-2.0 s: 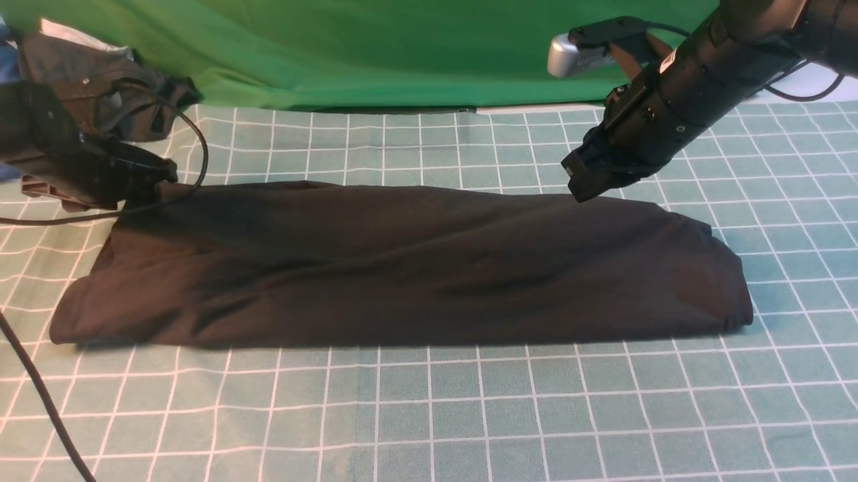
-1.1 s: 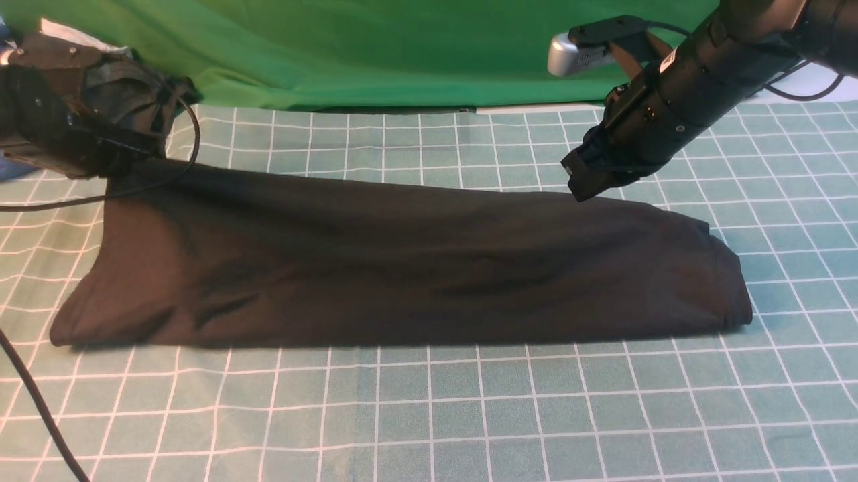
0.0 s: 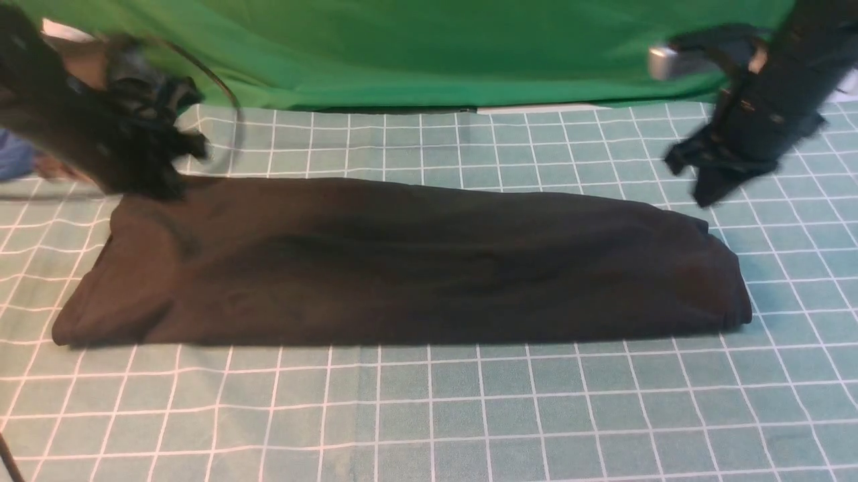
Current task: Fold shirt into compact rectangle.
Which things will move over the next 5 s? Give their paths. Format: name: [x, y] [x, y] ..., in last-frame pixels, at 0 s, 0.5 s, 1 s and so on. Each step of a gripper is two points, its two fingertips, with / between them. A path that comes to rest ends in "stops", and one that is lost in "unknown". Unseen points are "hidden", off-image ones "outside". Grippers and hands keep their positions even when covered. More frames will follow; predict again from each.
dark shirt: [394, 266] [394, 266] [394, 266] [397, 266] [508, 272] [532, 269] [479, 263] [431, 268] [424, 274] stops
robot's left gripper: [173, 190]/[174, 190] [219, 320]/[219, 320] [178, 262]/[178, 262] [144, 238]/[144, 238] [108, 238]/[108, 238] [92, 242]/[93, 242] [99, 244]/[100, 244] [101, 247]/[102, 247] [101, 248]/[103, 248] [133, 245]/[134, 245] [194, 263]/[195, 263]
robot's right gripper: [699, 200]/[701, 199] [723, 243]/[735, 241] [690, 247]/[752, 239] [697, 278]/[715, 275] [828, 266]/[835, 265] outside [542, 126]/[550, 126] [348, 182]/[355, 183] [283, 214]/[326, 223] [485, 171]/[489, 170] [438, 273]/[440, 272]

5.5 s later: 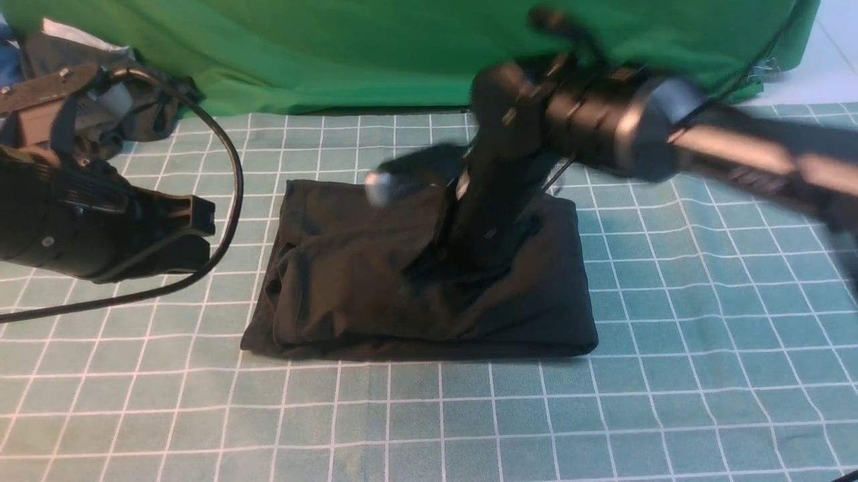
robot's left gripper: [198, 255]/[199, 254] [317, 254]/[318, 254] [325, 349]/[325, 349] [284, 225]/[285, 225] [277, 253]/[284, 253] [276, 265]/[305, 263] [273, 227]/[275, 227] [256, 228]/[263, 230] [275, 213]/[285, 214] [291, 334]/[291, 334] [266, 270]/[267, 270]
robot's right gripper: [451, 305]/[452, 304] [559, 254]/[561, 253] [564, 325]/[566, 325] [555, 205]/[557, 204] [557, 161]/[559, 160] [556, 162]/[558, 162] [546, 146]/[547, 146] [538, 182]/[540, 182] [551, 203]/[553, 202] [557, 306]/[559, 305] [627, 277]/[628, 276]

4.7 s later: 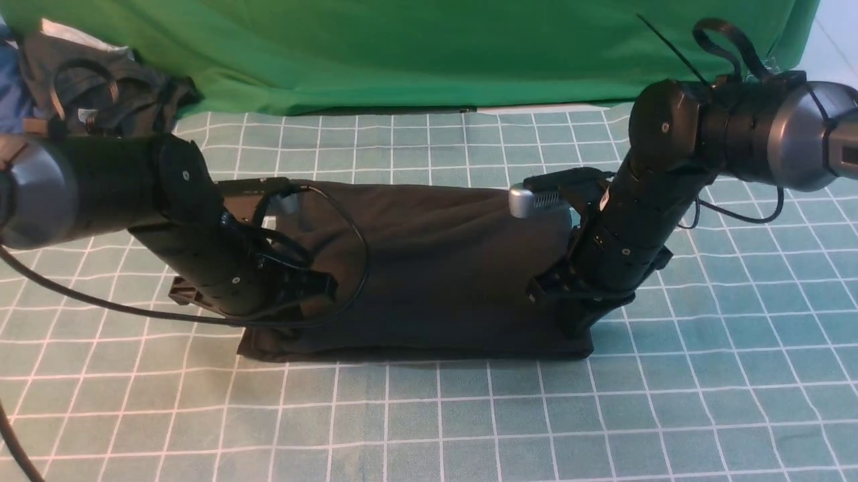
robot's left gripper: [295, 329]/[296, 329] [211, 208]/[212, 208] outside [23, 344]/[24, 345] outside outside [54, 380]/[56, 380] [48, 405]/[50, 405] stops
robot's right gripper: [566, 329]/[567, 329] [725, 153]/[727, 153] outside outside outside outside outside outside outside outside outside

